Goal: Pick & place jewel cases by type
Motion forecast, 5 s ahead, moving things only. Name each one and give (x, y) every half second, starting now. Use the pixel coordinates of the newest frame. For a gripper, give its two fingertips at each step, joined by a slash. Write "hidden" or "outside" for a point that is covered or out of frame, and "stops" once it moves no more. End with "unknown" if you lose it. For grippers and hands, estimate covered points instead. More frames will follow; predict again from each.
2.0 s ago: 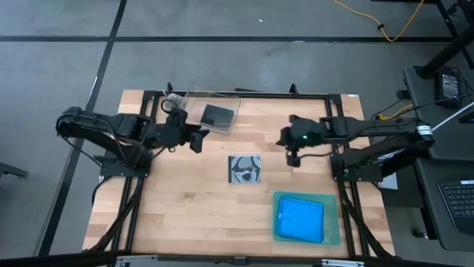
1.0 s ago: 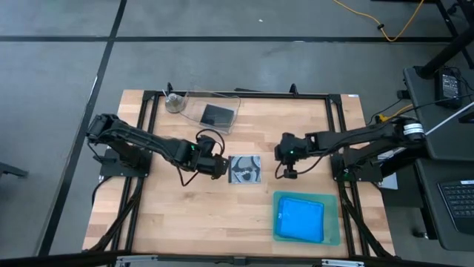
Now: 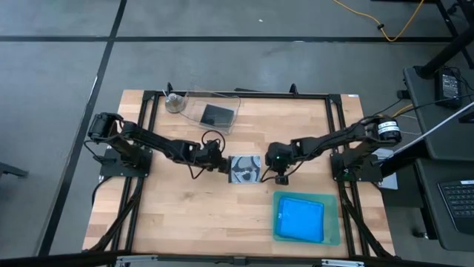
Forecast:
CD jewel case with patterned cover and black back: (244, 169) (246, 169) (251, 171) (252, 170) (254, 168) stops
robot's left gripper: (222, 165)/(229, 167) (228, 168)/(234, 169) (235, 173)/(241, 173) (237, 171)/(243, 172) (241, 162)/(246, 163) (245, 161)/(250, 163) (247, 162)/(252, 163) (245, 164)/(251, 165) (243, 166)/(246, 166) stops

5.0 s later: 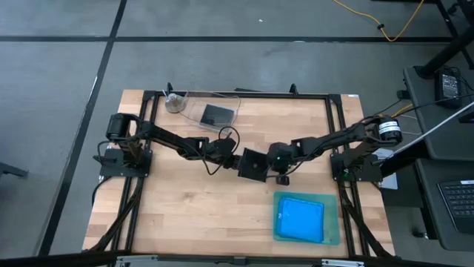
CD jewel case with patterned cover and black back: (253, 165) (253, 158) (253, 151) (246, 137) (238, 124) (240, 124) (234, 123) (230, 121) stops
robot's left gripper: (245, 165)/(246, 165) (245, 162)/(246, 162) (243, 152)/(244, 152) (233, 133)/(233, 134) (227, 126)/(227, 127) (227, 126)/(227, 127) (220, 126)/(220, 127) (215, 122)/(215, 124) (214, 121)/(214, 122) (212, 115)/(212, 117) (212, 116)/(213, 118)
robot's right gripper: (272, 169)/(272, 169) (276, 167)/(276, 166) (275, 167)/(275, 166) (274, 152)/(274, 152) (285, 130)/(285, 130) (305, 121)/(305, 120) (304, 123)/(304, 123) (303, 123)/(303, 123) (303, 124)/(303, 123) (301, 127)/(301, 127) (301, 127)/(301, 127)

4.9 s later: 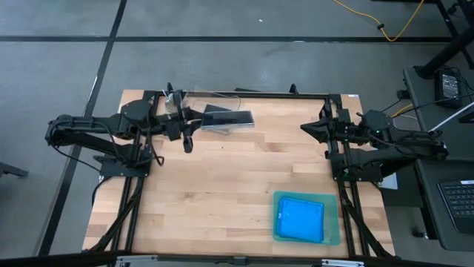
CD jewel case with patterned cover and black back: (227, 120) (227, 119) (226, 127) (225, 135) (224, 138) (224, 138) (223, 137) (222, 134) (222, 131) (223, 131) (224, 137)
robot's left gripper: (213, 117)/(213, 119) (210, 116)/(210, 117) (209, 125)/(210, 126) (208, 134)/(209, 134) (208, 135)/(209, 136) (208, 135)/(209, 136) (208, 135)/(209, 136) (208, 135)/(209, 137) (208, 135)/(208, 136) (209, 135)/(208, 136) (209, 140)/(209, 139)

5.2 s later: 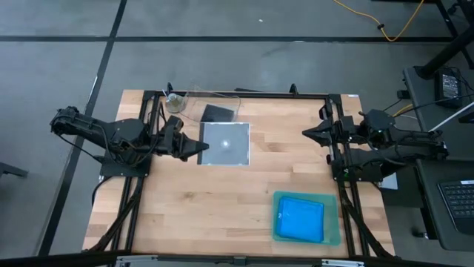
CD jewel case with patterned cover and black back: (224, 144) (224, 145) (226, 130) (218, 108) (200, 69) (207, 68) (204, 79) (208, 88) (206, 91) (200, 95) (197, 100)
robot's left gripper: (209, 147)/(208, 146) (209, 148)/(209, 147) (211, 134)/(211, 134) (205, 113)/(205, 113) (186, 75)/(187, 75) (194, 69)/(195, 69) (194, 78)/(195, 78) (200, 84)/(200, 84) (201, 87)/(202, 87) (193, 91)/(194, 91) (186, 98)/(187, 98)

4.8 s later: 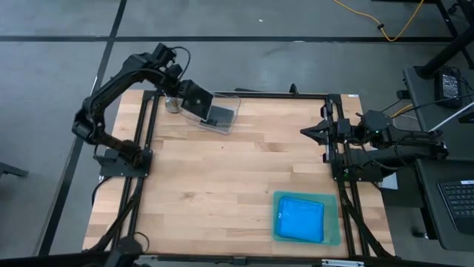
CD jewel case with patterned cover and black back: (197, 100) (196, 99) (207, 105) (213, 108) (217, 111) (221, 114) (221, 114) (221, 114) (220, 116) stops
robot's left gripper: (189, 99)/(190, 99) (188, 98)/(189, 98) (199, 102)/(200, 102) (205, 104)/(206, 104) (211, 107)/(212, 107) (215, 110)/(216, 110) (215, 110)/(217, 109) (214, 110)/(218, 110) (212, 111)/(217, 111) (203, 106)/(209, 106) (199, 99)/(205, 99)

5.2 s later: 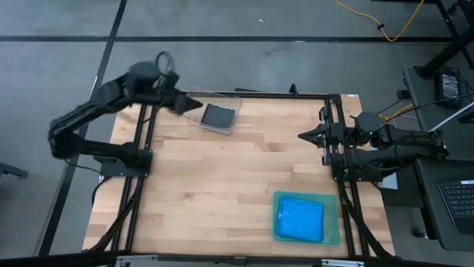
robot's left gripper: (200, 103)/(203, 104) (208, 143)/(208, 143) (193, 148)/(193, 148) (177, 145)/(177, 145) (188, 152)/(188, 152) stops
robot's right gripper: (298, 136)/(298, 136) (298, 132)/(298, 132) (298, 128)/(298, 128) (298, 127)/(298, 126) (299, 126)/(299, 126) (299, 126)/(299, 126) (299, 126)/(299, 126) (299, 128)/(299, 128) (303, 141)/(303, 141) (297, 150)/(297, 150) (297, 149)/(297, 149)

